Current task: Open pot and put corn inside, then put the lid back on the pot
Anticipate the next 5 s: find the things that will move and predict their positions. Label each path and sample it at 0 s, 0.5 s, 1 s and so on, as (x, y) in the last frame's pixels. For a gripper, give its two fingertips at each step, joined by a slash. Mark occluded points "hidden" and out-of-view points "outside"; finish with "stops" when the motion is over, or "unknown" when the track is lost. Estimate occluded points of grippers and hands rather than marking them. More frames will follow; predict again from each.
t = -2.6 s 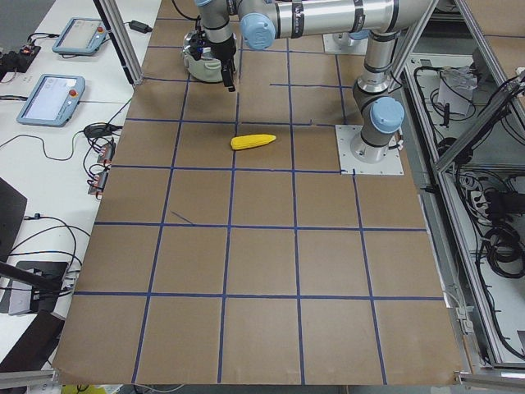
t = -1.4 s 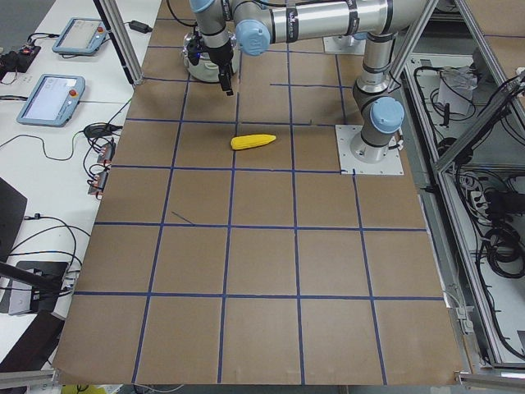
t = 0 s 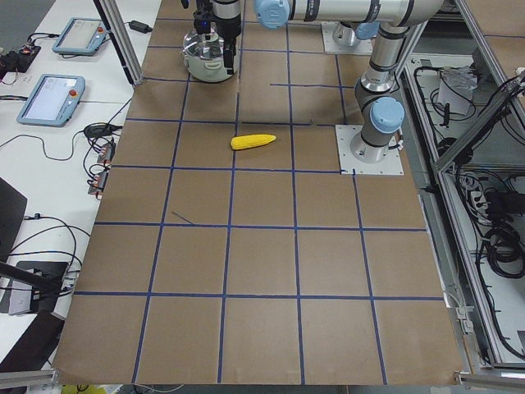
glass pot lid: (208, 43) (208, 42) (207, 41) (205, 35) (196, 3) hidden hidden hidden hidden hidden hidden
robot's left gripper: (231, 75)/(232, 57) (230, 80)/(234, 64) (228, 78)/(231, 62) (228, 80)/(231, 64) (222, 84)/(225, 68) (220, 85)/(223, 69) (224, 89)/(226, 73) (225, 89)/(227, 73) (227, 86)/(229, 70) (227, 90)/(229, 74) (228, 121)/(228, 105)
robot's right gripper: (207, 40)/(206, 27) (209, 40)/(208, 28) (208, 39)/(208, 32) (205, 35)/(205, 28) (198, 5)/outside outside outside outside outside stops

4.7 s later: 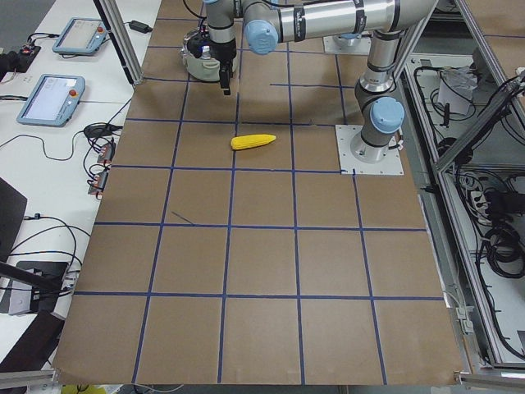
yellow corn cob: (253, 141) (253, 141) (253, 141) (253, 141) (252, 141) (250, 138) (247, 131) (242, 117) (228, 72) (219, 49) (216, 50)
robot's left gripper: (228, 96)/(230, 80) (230, 136)/(229, 120) (236, 148)/(233, 131) (245, 149)/(241, 134) (248, 151)/(243, 136) (244, 149)/(240, 139) (237, 142)/(235, 138) (232, 113)/(231, 109) (222, 65)/(219, 61) (206, 49)/(204, 46) (197, 41)/(195, 37)

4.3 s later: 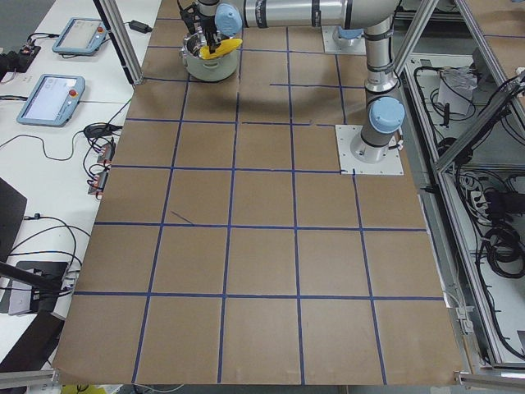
yellow corn cob: (221, 48) (218, 50) (214, 51) stops
robot's left gripper: (214, 55)/(211, 51) (199, 44)/(197, 40) (196, 40)/(192, 35) (200, 48)/(191, 32) (195, 75)/(192, 60) (197, 91)/(196, 75) (215, 81)/(214, 66) (236, 85)/(234, 69) (232, 84)/(230, 67) stops
robot's right gripper: outside outside outside outside outside outside (202, 16)/(202, 10) (205, 26)/(205, 20) (205, 29)/(206, 23) (206, 31)/(206, 25) (205, 35)/(206, 29)

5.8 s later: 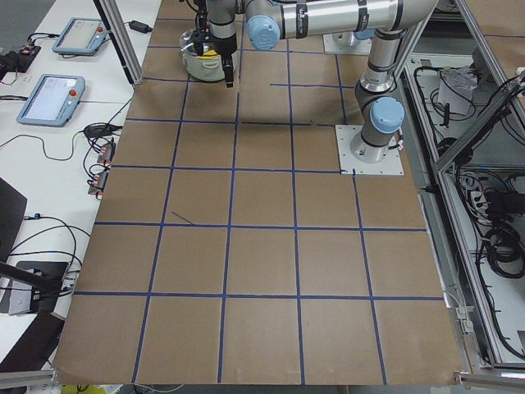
robot's right gripper: (204, 36)/(204, 31) (204, 36)/(204, 30) (203, 35)/(204, 30) (203, 35)/(203, 29) (203, 35)/(203, 29) (204, 36)/(204, 25) (201, 36)/(202, 25) (192, 31)/(193, 21) (187, 16)/(187, 5) outside outside

